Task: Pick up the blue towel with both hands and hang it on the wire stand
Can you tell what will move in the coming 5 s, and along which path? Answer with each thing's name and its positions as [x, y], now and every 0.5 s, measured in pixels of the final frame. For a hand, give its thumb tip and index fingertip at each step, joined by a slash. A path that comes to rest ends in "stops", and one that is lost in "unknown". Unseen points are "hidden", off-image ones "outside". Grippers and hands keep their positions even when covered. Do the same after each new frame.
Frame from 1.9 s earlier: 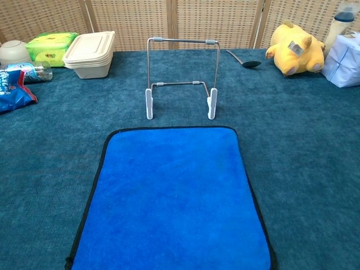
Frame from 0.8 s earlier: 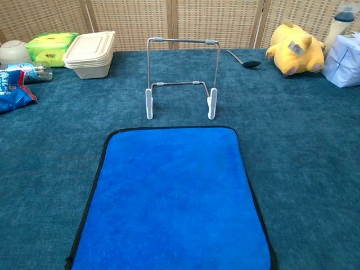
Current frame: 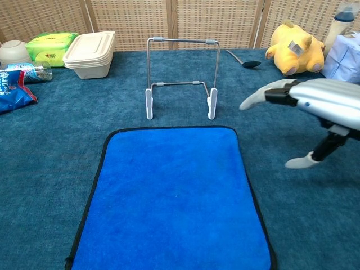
blue towel with black trim: [172, 199] [172, 199] [172, 199] [172, 199] [171, 199] [168, 199] [166, 199] stops
right robot hand: [286, 165]/[240, 109] [266, 179]/[217, 130] [260, 191]/[210, 146] [250, 189]/[200, 145] [237, 187]/[188, 144] [224, 180]/[196, 158] [221, 176]/[213, 170] [225, 176]/[226, 171] [222, 175]/[225, 170] [222, 172]/[227, 168] [217, 170]/[219, 166]

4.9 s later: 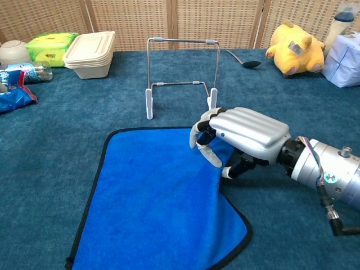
left robot hand: outside outside outside outside outside [0, 135]/[16, 97] [22, 153]/[52, 117] [56, 182]/[93, 146] [77, 196]/[115, 160] [85, 196]/[123, 160] [95, 196]/[132, 161]
right robot hand: [218, 170]/[220, 166] [212, 170]/[210, 165] [213, 175]/[179, 142] [208, 173]/[185, 158] [205, 168]/[190, 166] [205, 167]/[191, 169] [206, 168]/[191, 170] [208, 170]/[192, 171] stops

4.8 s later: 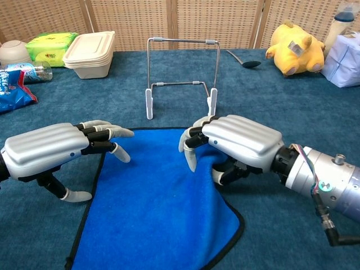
blue towel with black trim: [161, 197] [162, 197] [163, 196] [165, 195] [166, 194] [168, 192] [168, 190] [165, 177] [158, 125] [151, 45] [155, 16]
left robot hand: [91, 196]/[129, 161] [99, 196]/[135, 162] [109, 190]/[142, 159] [118, 186]/[151, 157] [126, 179]/[150, 163] [131, 173]/[150, 167] [130, 166]/[144, 167] [120, 150]/[131, 151] [99, 92]/[112, 87] [85, 7]/[97, 0] [92, 0]/[107, 0]
right robot hand: [209, 170]/[193, 171] [210, 170]/[195, 172] [210, 169]/[196, 171] [212, 165]/[197, 167] [214, 163]/[200, 164] [216, 160]/[202, 160] [216, 158]/[202, 158] [216, 144]/[198, 142] [216, 85]/[197, 81] [216, 6]/[197, 1] [214, 0]/[196, 0]

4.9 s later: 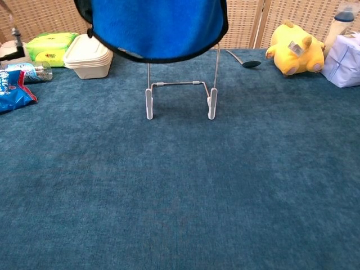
blue towel with black trim: [154, 16] [158, 17] [164, 23] [167, 31] [163, 35] [159, 37] [167, 38] [174, 36] [178, 37] [178, 38] [182, 45]
left robot hand: [90, 0]/[105, 0] [101, 0]/[115, 0] [112, 0]/[126, 0] [118, 0]/[130, 0] [115, 1]/[126, 0] [111, 3]/[122, 0] [119, 3]/[130, 0] [125, 3]/[136, 0] [130, 6]/[139, 0] [129, 8]/[137, 0] [127, 16]/[138, 0]
right robot hand: [214, 0]/[196, 0] [213, 0]/[195, 0] [214, 0]/[197, 0] [215, 1]/[199, 0] [210, 3]/[196, 0] [207, 7]/[195, 0] [217, 6]/[204, 0] [225, 5]/[212, 0] [229, 6]/[217, 0] [230, 8]/[219, 0] [234, 14]/[222, 6]

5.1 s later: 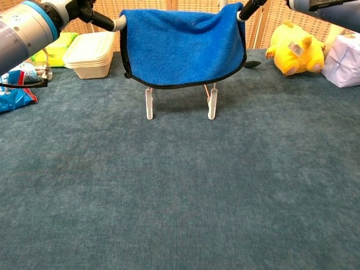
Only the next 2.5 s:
blue towel with black trim: [183, 47] [187, 63] [190, 65] [186, 70] stops
left robot hand: [127, 18]/[138, 0] [116, 17]/[127, 0] [107, 15]/[116, 0] [101, 8]/[109, 0] [70, 4]/[78, 0] outside
right robot hand: [235, 16]/[223, 8] [242, 30]/[221, 0] [244, 31]/[220, 0] [256, 45]/[224, 4] [285, 38]/[252, 1] [325, 29]/[295, 0]

